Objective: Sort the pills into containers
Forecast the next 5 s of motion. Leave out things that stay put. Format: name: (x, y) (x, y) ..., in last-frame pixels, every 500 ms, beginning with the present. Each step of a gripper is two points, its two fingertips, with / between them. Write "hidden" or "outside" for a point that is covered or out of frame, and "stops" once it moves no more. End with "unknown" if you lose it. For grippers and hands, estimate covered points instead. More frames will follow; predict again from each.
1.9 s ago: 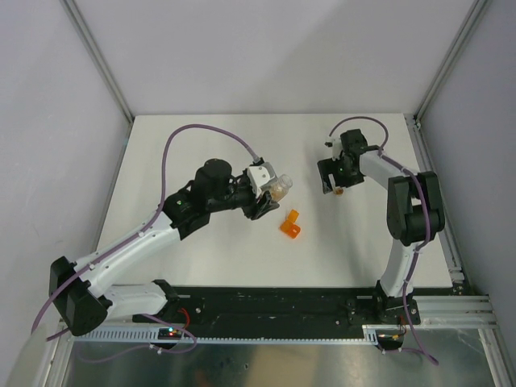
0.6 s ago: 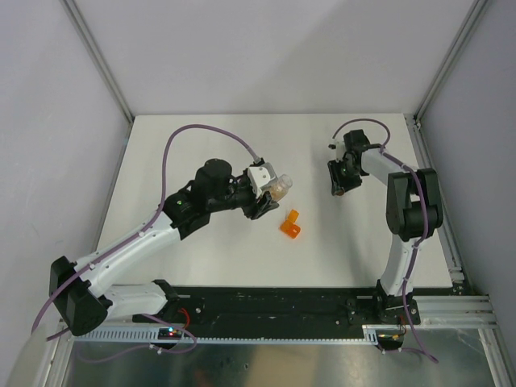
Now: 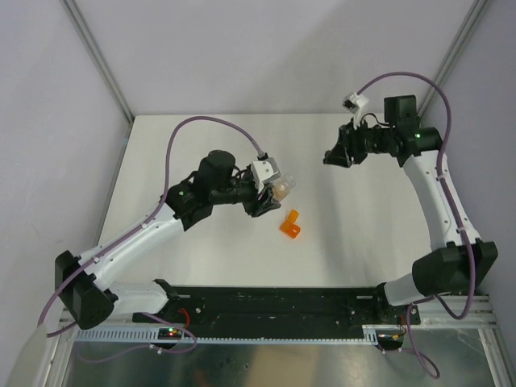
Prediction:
clear pill bottle: (282, 189) (289, 191) (288, 194) (288, 194) (288, 196) (287, 196) (288, 189) hidden hidden (285, 181) (288, 208)
small bottle cap: hidden (304, 183) (301, 187) (301, 186) (300, 188) (298, 190) (300, 181) hidden hidden (293, 173) (298, 201)
robot's left gripper: (274, 190)/(280, 204) (282, 193)/(287, 208) (282, 196)/(286, 212) (280, 196)/(285, 211) (281, 197)/(286, 212) (279, 198)/(285, 213) (277, 190)/(285, 205) (271, 189)/(280, 203) (275, 182)/(285, 196) (275, 183)/(282, 198) (283, 216)/(283, 232)
robot's right gripper: (325, 160)/(331, 155) (303, 186)/(303, 179) (300, 190)/(300, 183) (300, 189)/(301, 182) (299, 191)/(300, 184) (297, 193)/(298, 186) (297, 183)/(298, 179) (292, 182)/(294, 182) (296, 185)/(301, 182) (313, 194)/(319, 177) (306, 214)/(308, 184)

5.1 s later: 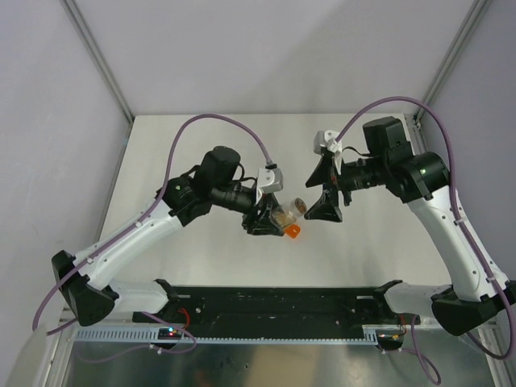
robot's left gripper: (284, 217)/(284, 233) (287, 216)/(287, 231) (284, 211)/(286, 226) (271, 195)/(279, 210) (269, 184)/(278, 199) (266, 179)/(275, 194) (280, 218)/(281, 233) (285, 221)/(284, 236) (285, 220)/(284, 235) (276, 197)/(283, 213) (264, 188)/(273, 203)
robot's right gripper: (304, 215)/(306, 185) (301, 214)/(300, 195) (297, 205)/(298, 195) (290, 191)/(292, 187) (287, 186)/(292, 184) (309, 189)/(315, 175) (305, 212)/(306, 185) (301, 223)/(299, 196) (297, 217)/(295, 204) (292, 195)/(293, 187) (284, 187)/(287, 186)

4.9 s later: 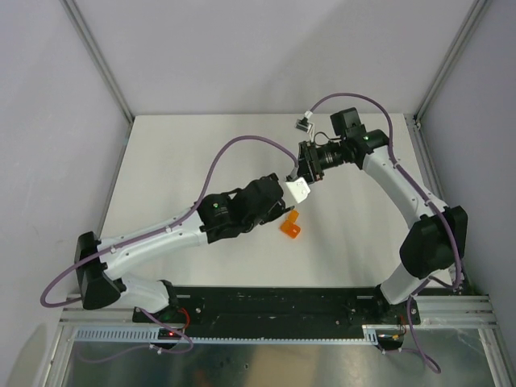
clear pill bottle: hidden (280, 185) (282, 197) (287, 216) (285, 215) hidden hidden (285, 206) hidden hidden hidden
small bottle cap: hidden (287, 179) (291, 190) (297, 208) (296, 208) hidden hidden (294, 198) hidden hidden hidden
robot's left gripper: (264, 189)/(272, 204) (263, 179)/(273, 194) (279, 214)/(280, 230) (283, 222)/(282, 236) (278, 215)/(280, 230) (264, 191)/(273, 205) (263, 185)/(272, 200) (271, 196)/(276, 212) (279, 219)/(279, 233) (276, 218)/(278, 232) (267, 199)/(275, 214)
robot's right gripper: (284, 188)/(286, 187) (303, 181)/(308, 171) (301, 214)/(301, 187) (299, 220)/(297, 197) (294, 209)/(293, 201) (283, 184)/(284, 181) (288, 181)/(292, 178) (298, 204)/(299, 183) (295, 214)/(295, 198) (292, 211)/(292, 200) (285, 192)/(286, 186)

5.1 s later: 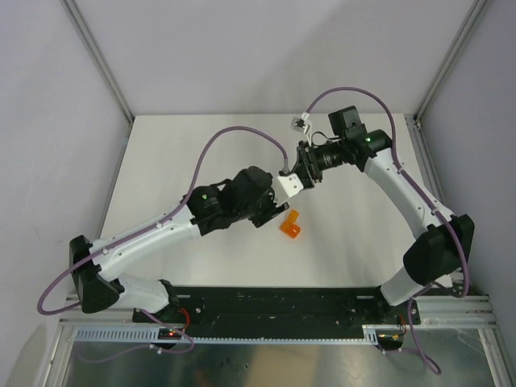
clear pill bottle: hidden hidden hidden (283, 192) (287, 202) (284, 200) (284, 203) (287, 211) (289, 213) (289, 210) (292, 200)
small bottle cap: hidden hidden hidden (290, 185) (295, 193) (292, 191) (293, 193) (298, 202) (299, 204) (299, 200) (303, 191)
robot's left gripper: (264, 197)/(272, 211) (257, 189)/(265, 204) (258, 179)/(268, 193) (277, 201)/(281, 216) (284, 210)/(287, 223) (278, 204)/(283, 217) (282, 210)/(285, 224) (287, 223)/(285, 236) (288, 225)/(285, 238) (288, 222)/(286, 235) (285, 208)/(285, 232)
robot's right gripper: (283, 190)/(285, 185) (279, 184)/(282, 183) (300, 180)/(307, 170) (303, 197)/(306, 177) (295, 203)/(295, 190) (289, 196)/(290, 187) (293, 203)/(293, 193) (297, 214)/(295, 201) (298, 217)/(296, 203) (297, 214)/(296, 200) (300, 203)/(300, 189)

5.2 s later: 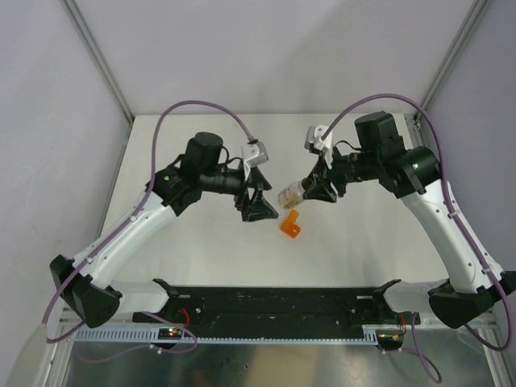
clear pill bottle: (294, 193) (309, 187) (323, 181) (336, 174) hidden hidden hidden hidden (335, 174) stops
small bottle cap: (307, 185) hidden hidden hidden hidden hidden hidden hidden (339, 166) stops
robot's left gripper: (272, 190)/(278, 215) (243, 182)/(258, 207) (237, 188)/(252, 214) (236, 189)/(252, 214) (236, 189)/(251, 214) (232, 189)/(249, 213) (222, 182)/(240, 204) (216, 179)/(236, 200) stops
robot's right gripper: (304, 194)/(307, 181) (328, 173)/(337, 165) (337, 174)/(346, 169) (335, 172)/(344, 168) (331, 177)/(349, 169) (326, 167)/(349, 155) (302, 227)/(317, 208) (293, 236)/(306, 217) (291, 237)/(303, 221) stops

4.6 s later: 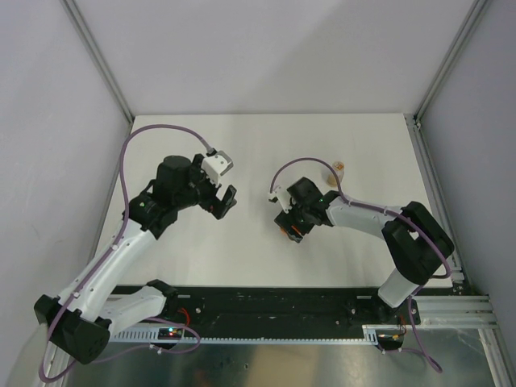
orange pill box: (290, 226) (290, 226) (290, 225) (290, 225) (289, 219) (288, 214) stops
robot's left gripper: (215, 180)/(235, 201) (215, 180)/(235, 201) (215, 181)/(235, 201) (215, 182)/(235, 202) (216, 182)/(236, 202) (231, 182)/(248, 201) (257, 178)/(272, 189) (274, 189)/(286, 199) (280, 197)/(289, 207) (285, 205)/(291, 214) (288, 212)/(292, 218)
robot's right gripper: (291, 237)/(302, 223) (292, 235)/(301, 223) (293, 233)/(300, 224) (293, 233)/(300, 225) (293, 233)/(299, 225) (294, 226)/(299, 216) (294, 225)/(298, 214) (293, 225)/(296, 214) (294, 225)/(297, 214) (295, 224)/(298, 213) (296, 221)/(301, 210)

